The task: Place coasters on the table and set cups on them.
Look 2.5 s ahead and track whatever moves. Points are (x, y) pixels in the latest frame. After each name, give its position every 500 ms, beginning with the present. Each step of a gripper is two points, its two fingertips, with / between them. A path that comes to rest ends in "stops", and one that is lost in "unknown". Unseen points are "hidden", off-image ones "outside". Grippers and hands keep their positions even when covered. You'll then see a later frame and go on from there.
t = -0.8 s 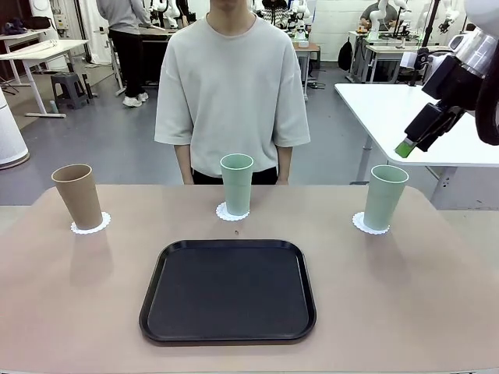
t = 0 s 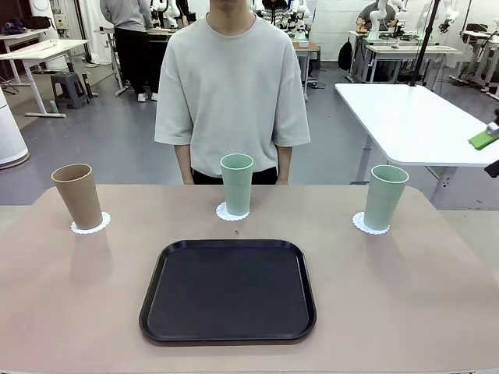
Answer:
robot's right gripper: (488, 174)/(472, 147) outside outside outside stops

